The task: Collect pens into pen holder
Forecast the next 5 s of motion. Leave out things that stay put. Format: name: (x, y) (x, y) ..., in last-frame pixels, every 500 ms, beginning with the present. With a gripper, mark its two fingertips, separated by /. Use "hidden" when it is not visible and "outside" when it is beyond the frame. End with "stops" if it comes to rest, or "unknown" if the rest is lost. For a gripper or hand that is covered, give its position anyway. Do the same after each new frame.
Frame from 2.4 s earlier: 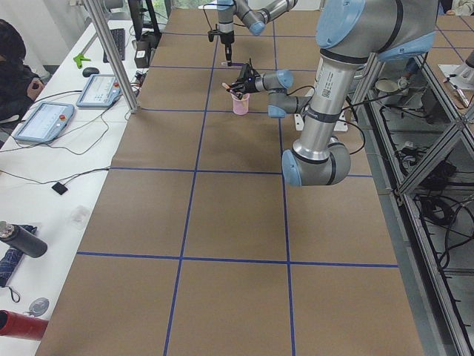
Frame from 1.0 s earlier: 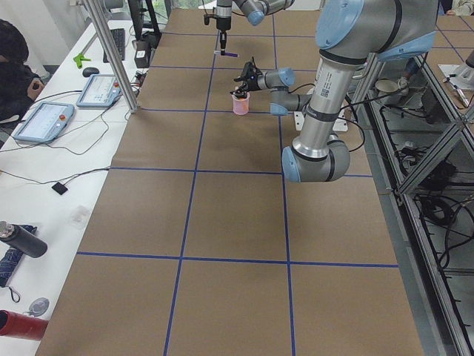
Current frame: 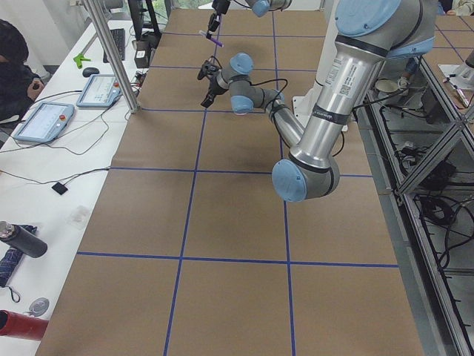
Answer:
purple pen: (211, 39) (216, 51) (223, 68) hidden hidden hidden hidden hidden hidden hidden (238, 102)
robot's left gripper: (202, 105)/(209, 91) (192, 122)/(199, 107) (192, 126)/(198, 111) (188, 132)/(195, 117) (185, 136)/(193, 121) (185, 136)/(192, 121) (185, 136)/(192, 121) (184, 136)/(191, 121) (178, 138)/(187, 123) (169, 160)/(181, 145) (163, 202)/(178, 182)
robot's right gripper: (207, 39)/(206, 38) (209, 49)/(209, 48) (217, 65)/(216, 64) (222, 78)/(221, 77) (230, 85)/(229, 84) (232, 89)/(231, 88) (232, 91)/(231, 90) (237, 88)/(232, 82) (234, 72)/(229, 65) (222, 36)/(222, 31) (220, 17)/(220, 11)

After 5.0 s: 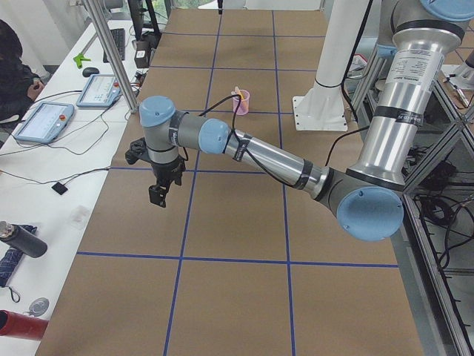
robot's left gripper: (163, 205)/(178, 185) (164, 241)/(178, 218) (166, 252)/(179, 227) (181, 262)/(189, 235) (189, 260)/(195, 232) (192, 260)/(197, 233) (196, 264)/(200, 236) stops
robot's right gripper: (220, 16)/(220, 10) (226, 11)/(226, 5) (229, 9)/(229, 3) (232, 6)/(233, 0) (240, 3)/outside (242, 2)/outside (239, 2)/outside (234, 5)/outside stops

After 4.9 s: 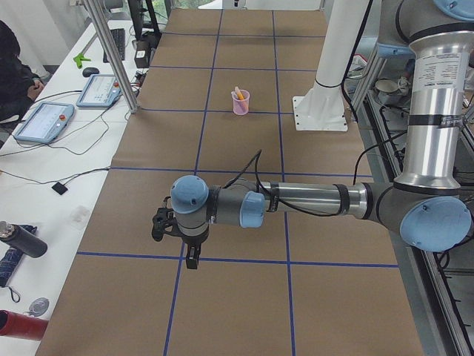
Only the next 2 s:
robot's left gripper: (195, 263)/(200, 236) (192, 257)/(197, 230) stops

